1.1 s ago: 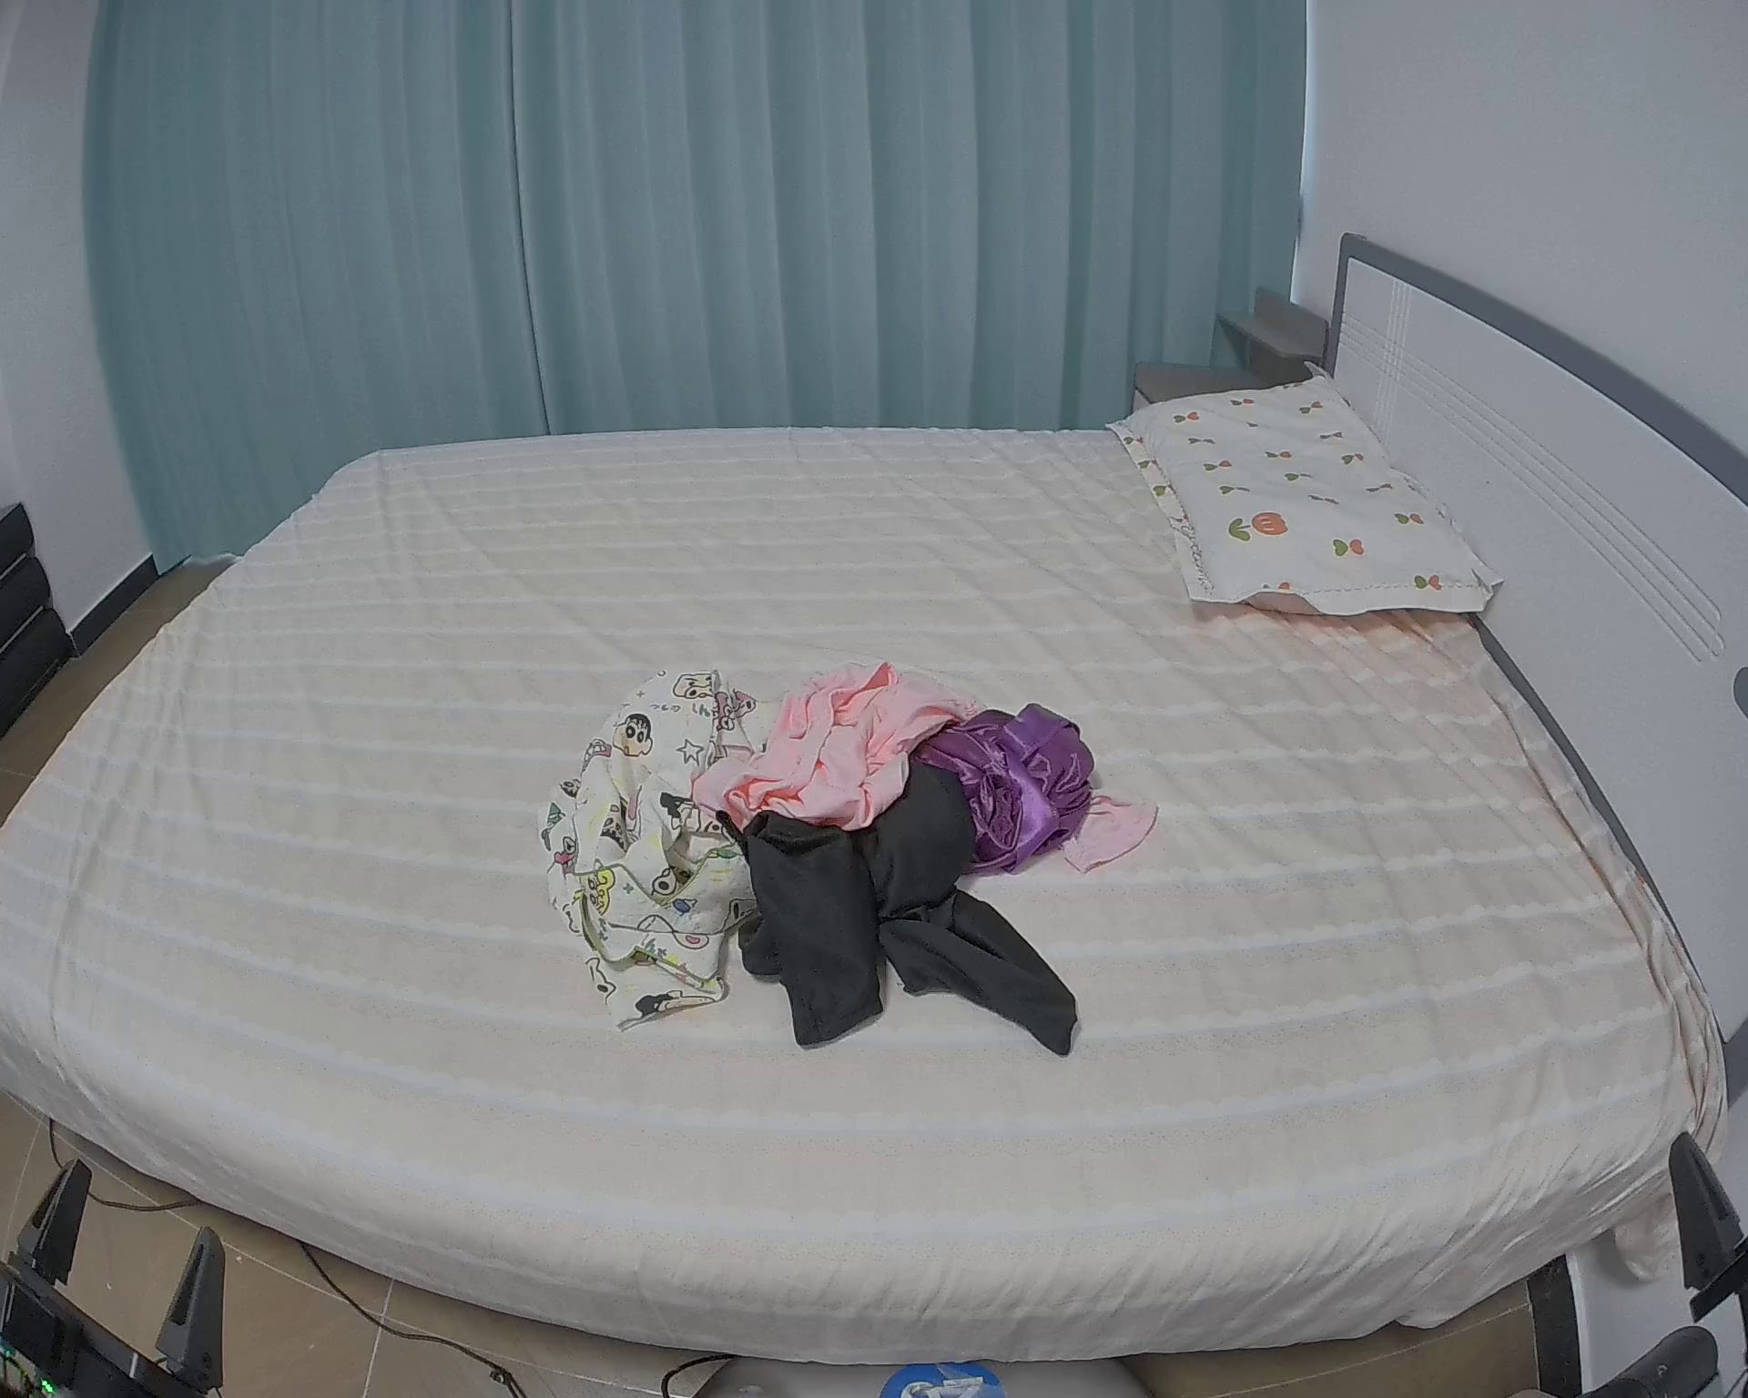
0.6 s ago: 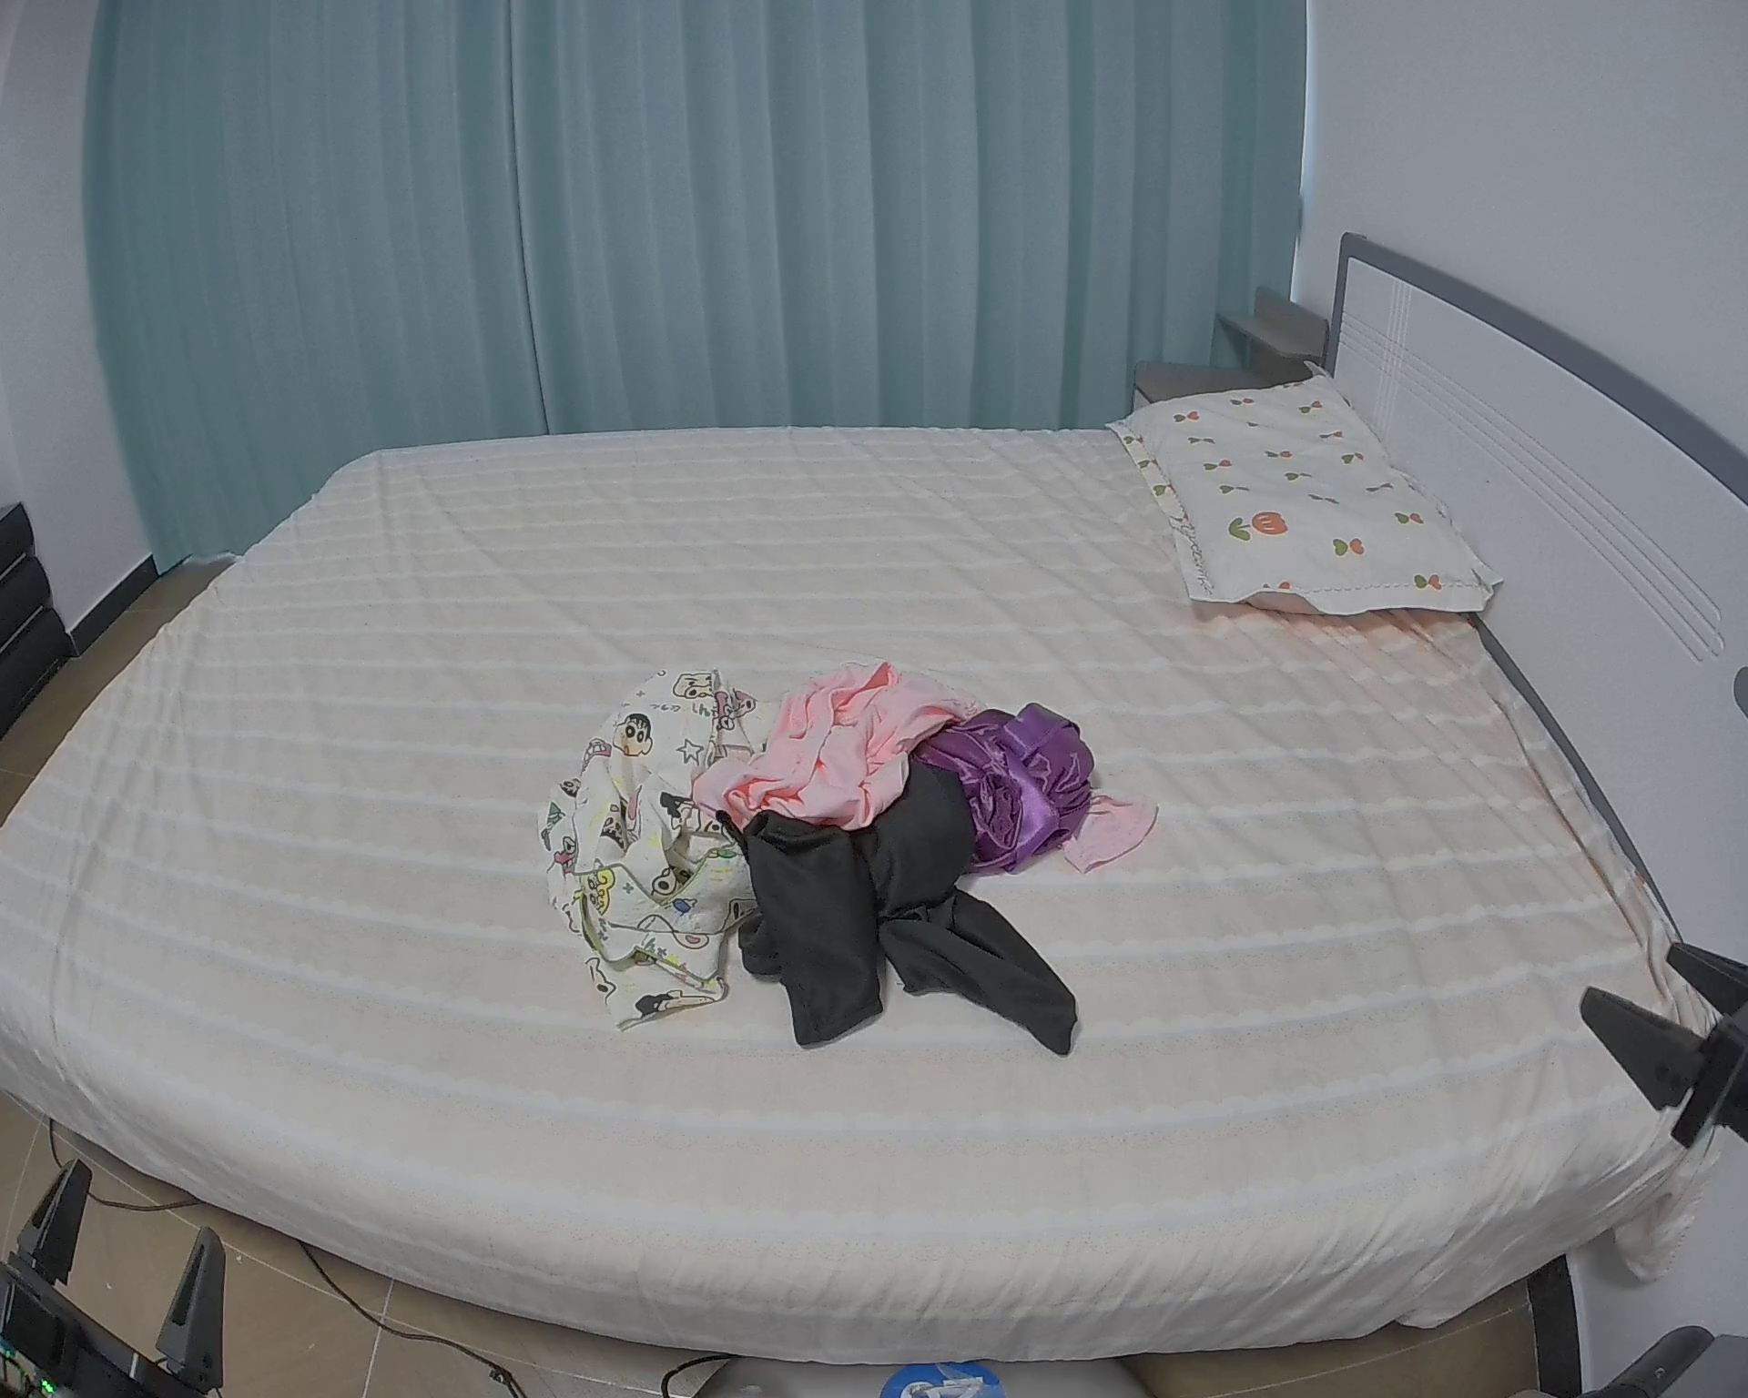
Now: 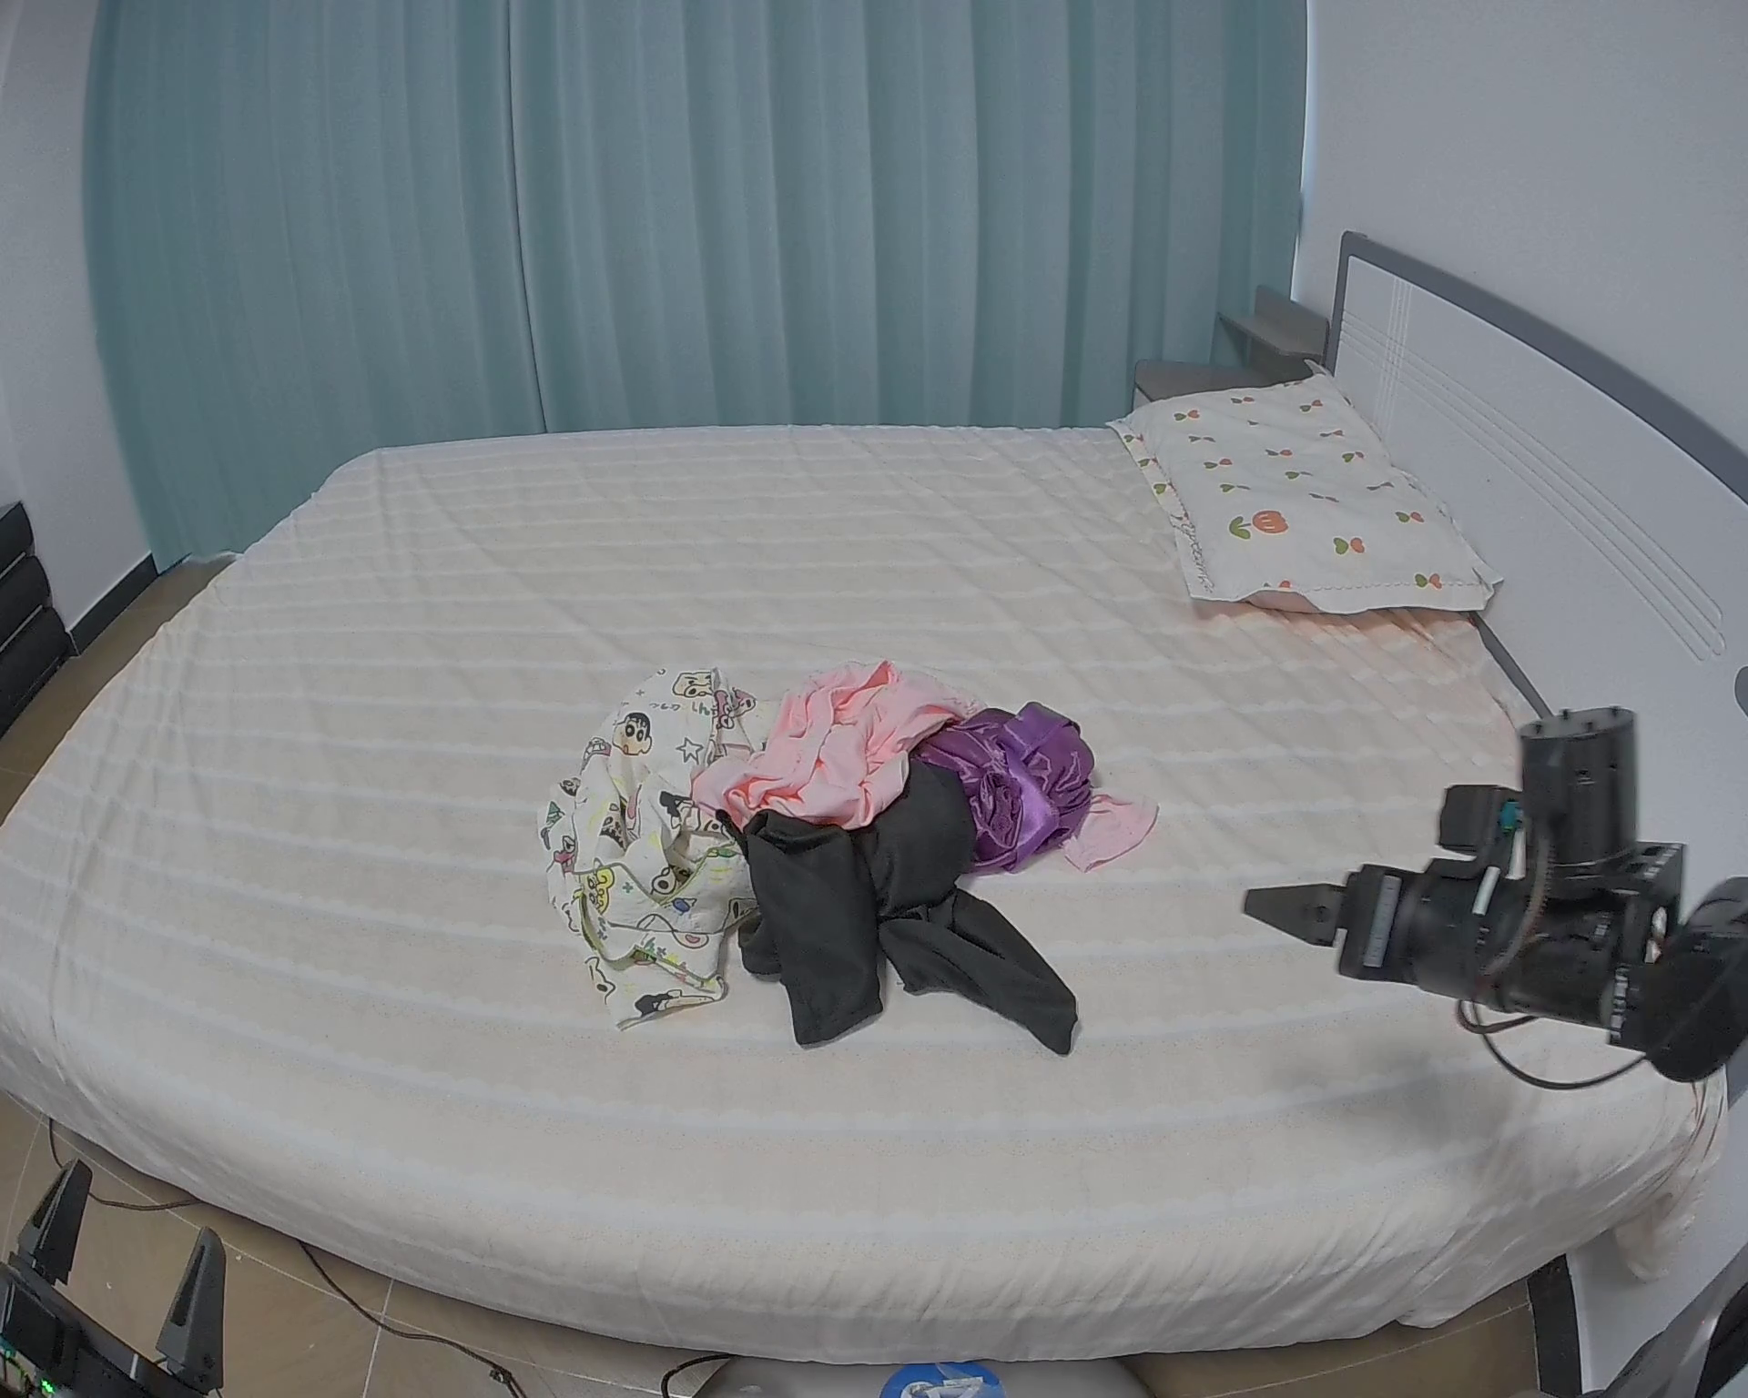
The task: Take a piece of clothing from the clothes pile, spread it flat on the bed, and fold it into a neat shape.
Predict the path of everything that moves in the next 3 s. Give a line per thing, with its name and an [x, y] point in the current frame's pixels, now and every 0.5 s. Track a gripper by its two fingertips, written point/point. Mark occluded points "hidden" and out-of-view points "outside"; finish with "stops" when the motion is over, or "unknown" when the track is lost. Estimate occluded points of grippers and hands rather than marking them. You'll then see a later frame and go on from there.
robot's left gripper: [85, 1165]/[210, 1233] [28, 1082]/[129, 1148] [182, 974]/[291, 1004] [408, 992]/[526, 968] [514, 1018]/[640, 977] [603, 1024]/[728, 967] [685, 1024]/[810, 968]
robot's right gripper: [1222, 894]/[1335, 915] [1036, 963]/[1150, 988] [980, 957]/[1091, 982] [949, 967]/[1059, 987] [974, 955]/[1085, 964] [1015, 988]/[1033, 988] [1094, 993]/[1101, 994]

